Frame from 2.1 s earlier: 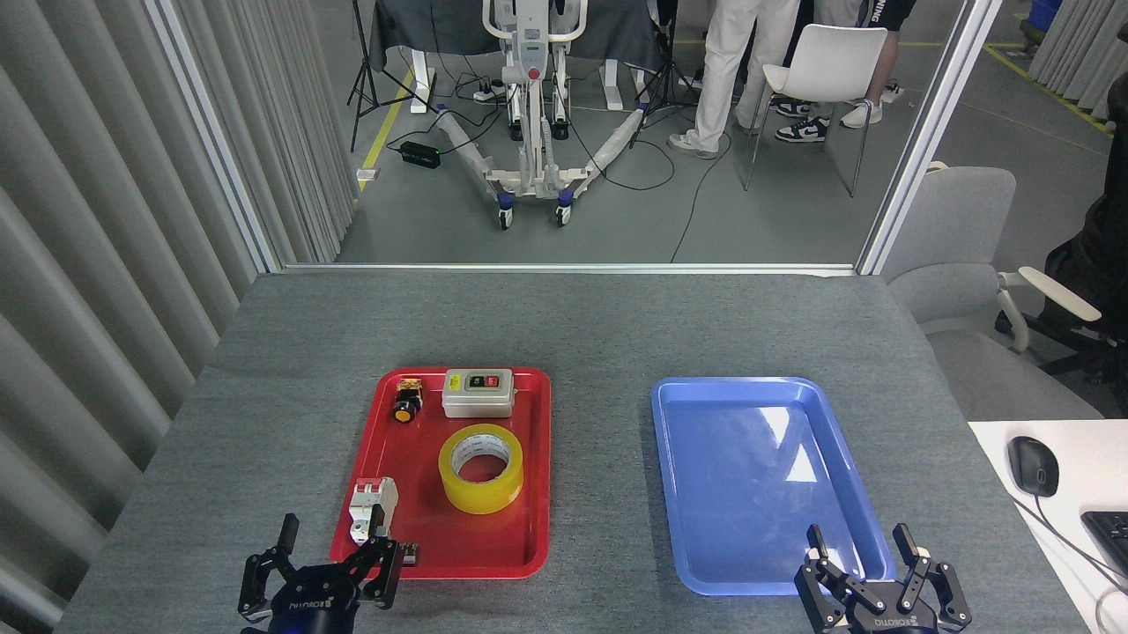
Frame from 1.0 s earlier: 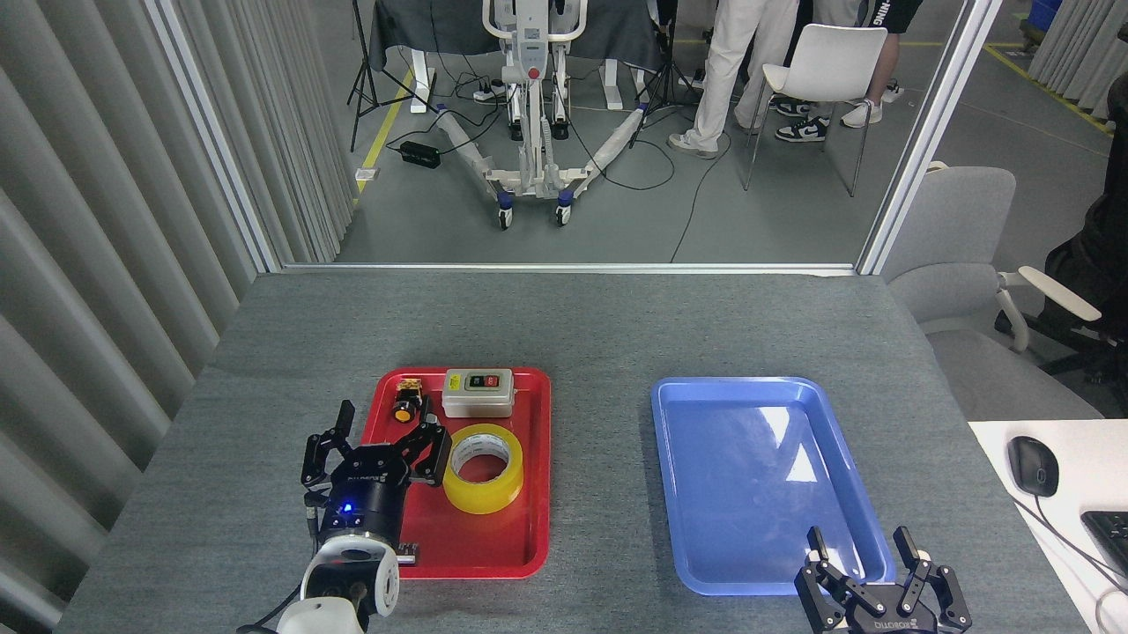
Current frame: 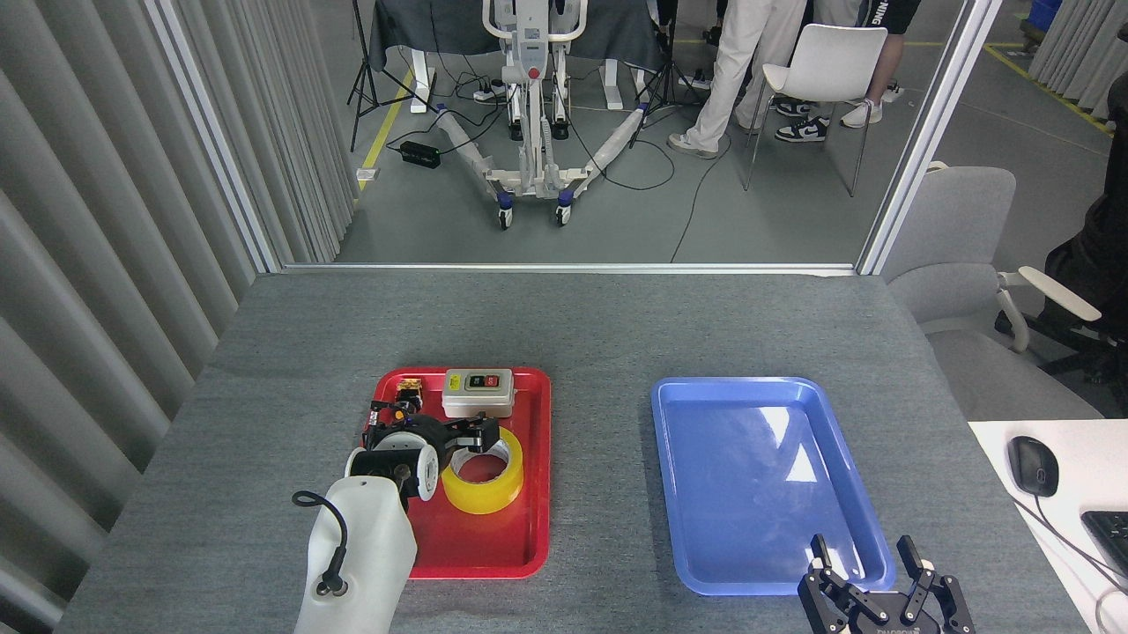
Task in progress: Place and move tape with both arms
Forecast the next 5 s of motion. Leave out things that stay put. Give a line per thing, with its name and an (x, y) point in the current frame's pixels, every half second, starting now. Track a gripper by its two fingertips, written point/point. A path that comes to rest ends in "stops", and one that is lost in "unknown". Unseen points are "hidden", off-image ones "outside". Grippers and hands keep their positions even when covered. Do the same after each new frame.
yellow tape roll: (481, 468) (481, 468) (481, 468) (481, 468) (481, 468) (482, 467) (484, 465) (472, 447) (467, 411) (477, 428) (491, 500)
robot's left gripper: (417, 419)/(483, 416) (416, 449)/(480, 448) (419, 458)/(478, 459) (428, 454)/(478, 457) (438, 455)/(473, 457) (438, 452)/(466, 454) (444, 450)/(463, 450) (439, 441)/(451, 440) (426, 417)/(431, 414) (454, 439)/(456, 436) (476, 504)/(477, 501)
robot's right gripper: (896, 538)/(817, 539) (898, 539)/(819, 540) (898, 540)/(818, 540) (897, 539)/(818, 539) (895, 540)/(815, 540) (890, 542)/(810, 541) (889, 542)/(809, 542) (888, 542)/(809, 542) (888, 541)/(809, 542) (851, 504)/(780, 526) (754, 521)/(705, 588)

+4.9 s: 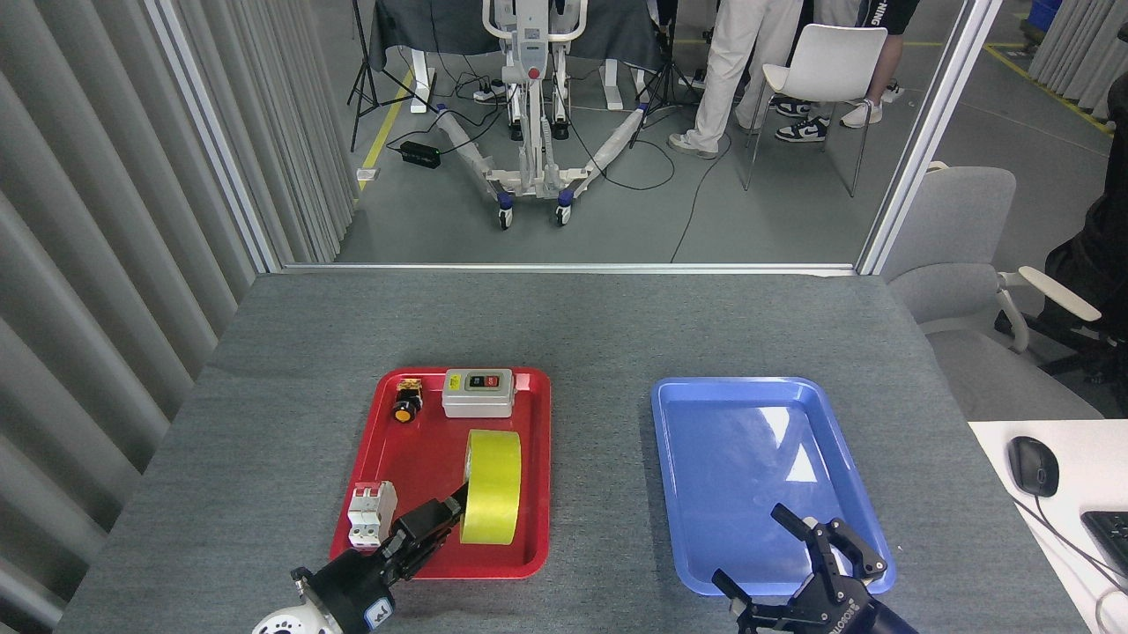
yellow tape roll: (492, 488) (487, 563) (527, 578) (562, 572) stops
robot's left gripper: (473, 493)/(474, 490) (476, 552)/(476, 551) (509, 567)/(509, 567) (542, 562)/(543, 561) (541, 561)/(542, 561) (539, 560)/(540, 559) (540, 558)/(541, 557) (539, 558)/(540, 557) (536, 560)/(538, 558) (527, 559)/(532, 553) (511, 556)/(522, 546)
robot's right gripper: (768, 514)/(716, 576) (682, 518)/(643, 598) (703, 591)/outside (686, 604)/outside (632, 583)/outside (586, 577)/outside (557, 604)/outside (555, 616)/outside stops

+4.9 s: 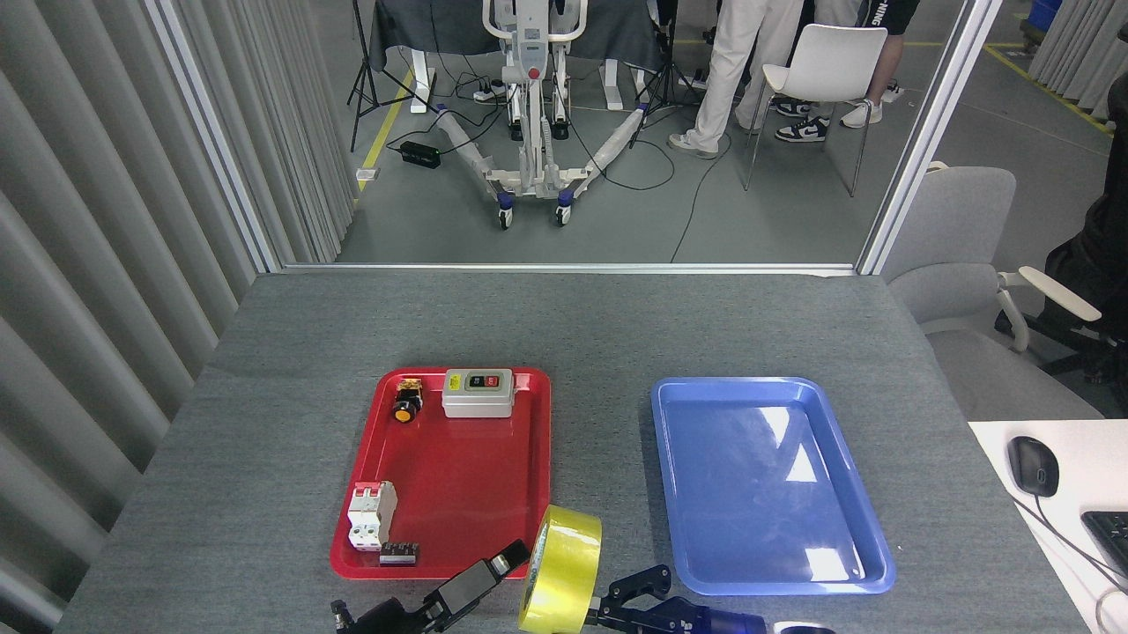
yellow tape roll: (562, 571) (586, 539) (728, 419) (764, 427) (768, 467) (766, 458) (752, 451) (739, 450) stops
robot's left gripper: (513, 557)/(523, 547) (481, 541)/(496, 530) (389, 481)/(450, 482) (387, 470)/(463, 478) (386, 485)/(462, 496) (383, 477)/(460, 484) (350, 472)/(430, 475) (349, 476)/(428, 480) stops
robot's right gripper: (554, 621)/outside (575, 581)/(570, 599) (710, 444)/(701, 451) (737, 443)/(725, 444) (750, 465)/(737, 463) (751, 457)/(736, 454) (752, 454)/(716, 446) (749, 450)/(713, 443) (782, 427)/(732, 431) (838, 395)/(775, 408) (898, 462)/(823, 464)

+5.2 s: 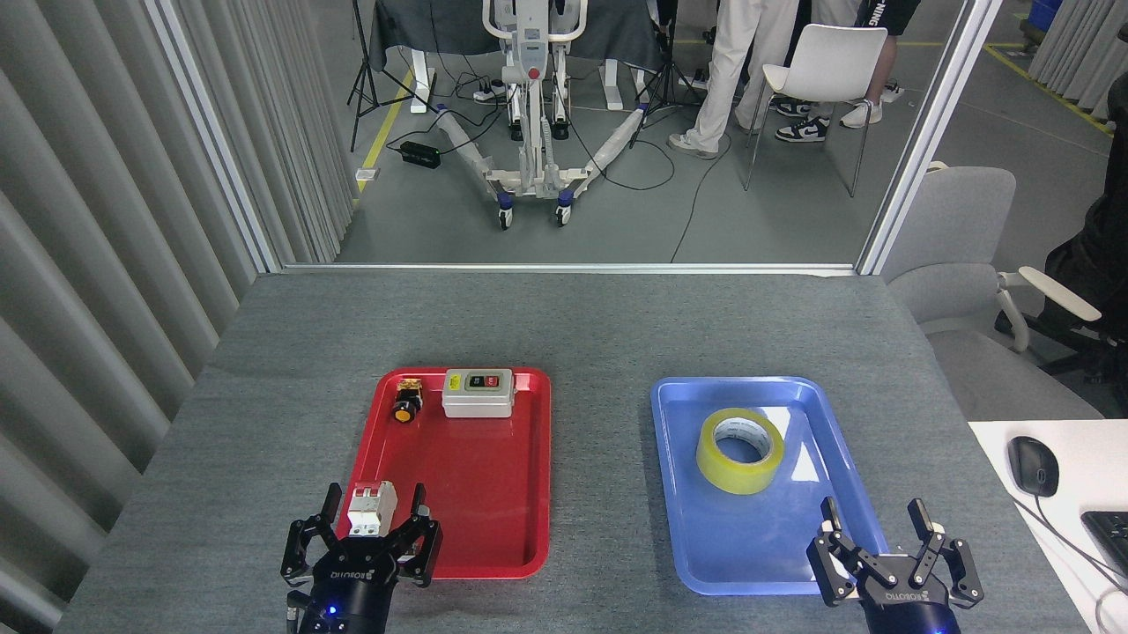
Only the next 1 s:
robot's right gripper: (906, 499)/(827, 499) (914, 524)/(833, 524) (912, 525)/(832, 525)

